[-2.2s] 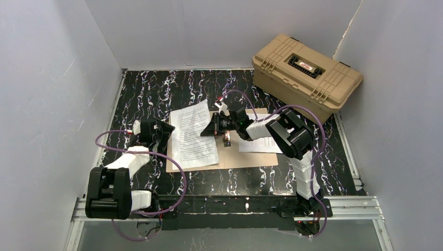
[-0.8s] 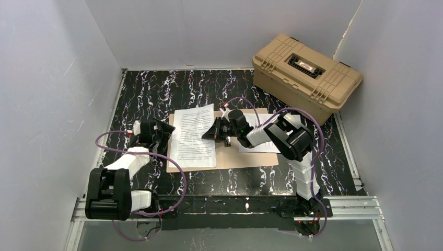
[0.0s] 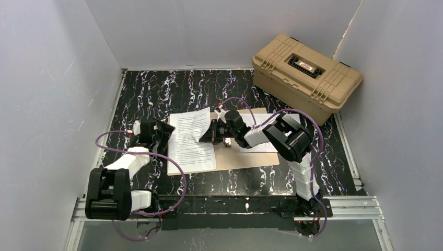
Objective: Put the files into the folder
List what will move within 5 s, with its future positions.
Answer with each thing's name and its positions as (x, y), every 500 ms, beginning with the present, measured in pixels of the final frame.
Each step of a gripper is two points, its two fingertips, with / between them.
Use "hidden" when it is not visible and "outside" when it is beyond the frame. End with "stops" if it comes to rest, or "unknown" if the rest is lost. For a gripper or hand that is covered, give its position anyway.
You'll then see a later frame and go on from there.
robot's left gripper: (166, 145)/(174, 129) (166, 145)/(174, 129) (163, 155)/(173, 138) (162, 146)/(176, 132) (175, 153)/(193, 147) (181, 160)/(194, 159) (185, 161)/(196, 161) stops
robot's right gripper: (199, 140)/(199, 140) (198, 141)/(198, 141) (199, 137)/(205, 137) (215, 130)/(223, 128) (227, 137)/(231, 135) (227, 145)/(228, 144) (226, 144)/(227, 144) (227, 145)/(227, 145) stops

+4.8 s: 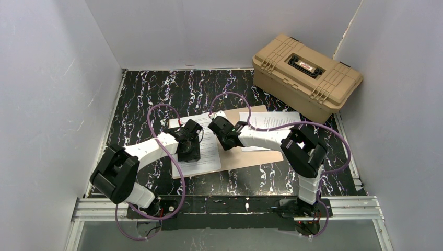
robot's left gripper: (187, 160)/(196, 159) (188, 158)/(196, 157) (191, 156)/(198, 155) (191, 155)/(198, 154) (186, 159)/(193, 158) (181, 162)/(190, 161) (187, 152)/(199, 149) (189, 153)/(200, 151) (189, 155)/(200, 153) (195, 145)/(210, 142) (222, 123)/(239, 122)
robot's right gripper: (229, 145)/(229, 145) (232, 143)/(232, 143) (235, 141)/(235, 141) (237, 132)/(237, 132) (244, 127)/(244, 127) (232, 147)/(232, 147) (224, 145)/(224, 145) (225, 137)/(225, 137) (222, 126)/(222, 126) (235, 115)/(241, 115) (263, 129)/(281, 133)

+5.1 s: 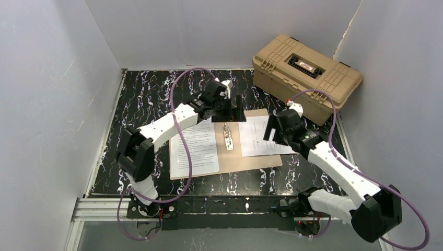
printed paper sheet with signatures: (272, 135) (272, 135) (272, 136) (273, 137) (275, 138) (274, 132) (264, 120) (241, 124) (223, 132) (222, 131) (217, 130)
robot's left gripper: (227, 121)/(245, 120) (245, 118)/(262, 119) (247, 123)/(262, 124) (246, 129)/(261, 131) (248, 132)/(262, 134) (248, 120)/(264, 123) (219, 111)/(237, 112) (200, 123)/(215, 121) (207, 130)/(215, 127) (211, 133)/(212, 133) (208, 131)/(208, 131)
robot's right gripper: (266, 134)/(285, 139) (272, 150)/(290, 157) (270, 149)/(286, 159) (271, 139)/(284, 151) (277, 145)/(281, 149) (282, 137)/(283, 137) (274, 123)/(275, 123) (252, 128)/(252, 128) (237, 133)/(237, 133) (236, 132)/(237, 131) (243, 131)/(252, 122)

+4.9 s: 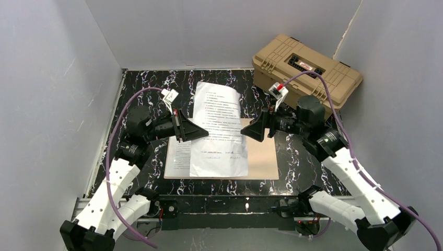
printed paper sheet with signatures: (218, 130) (211, 130) (211, 126) (212, 123) (218, 126) (222, 129) (223, 127) (225, 126) (236, 127) (248, 127) (250, 133)
robot's left gripper: (208, 132)/(209, 132) (205, 130)/(206, 130) (204, 126)/(204, 127) (203, 122)/(203, 122) (202, 129)/(202, 129) (204, 136)/(204, 136) (206, 133)/(206, 133) (207, 130)/(207, 131) (205, 129)/(210, 129) (190, 136)/(205, 132) (189, 150)/(204, 142)
robot's right gripper: (241, 130)/(249, 122) (241, 136)/(247, 131) (238, 131)/(238, 127) (238, 132)/(233, 128) (248, 136)/(242, 128) (247, 133)/(245, 128) (241, 130)/(241, 128) (241, 130)/(241, 130) (242, 125)/(242, 125) (250, 128)/(250, 128) (251, 135)/(251, 135)

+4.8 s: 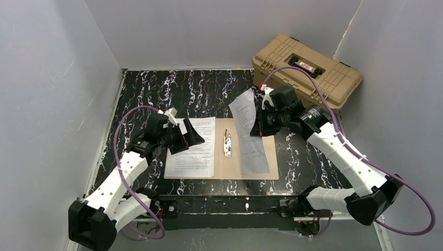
printed paper sheet with signatures: (250, 132) (250, 136) (246, 137) (242, 137) (245, 142) (250, 149) (253, 151) (251, 147) stops
robot's right gripper: (251, 133)/(251, 133) (252, 133)/(252, 133) (246, 133)/(246, 133) (244, 134)/(244, 134) (251, 140)/(251, 140) (262, 151)/(262, 151) (264, 150)/(264, 150) (263, 148)/(263, 148) (260, 143)/(260, 143) stops

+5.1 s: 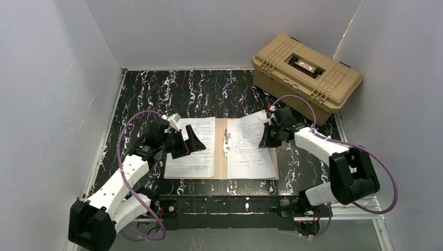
robot's left gripper: (190, 152)/(205, 147) (190, 152)/(205, 147) (187, 154)/(203, 148) (183, 161)/(201, 154) (183, 167)/(201, 160) (185, 167)/(203, 160) (188, 166)/(205, 158) (192, 164)/(208, 155) stops
robot's right gripper: (260, 145)/(260, 145) (260, 144)/(269, 145) (261, 135)/(272, 136) (235, 138)/(243, 137) (228, 138)/(235, 138) (228, 140)/(231, 139) (229, 139)/(229, 139) (228, 146)/(228, 146) (229, 138)/(231, 138) (222, 136)/(225, 135) (222, 141)/(224, 140)

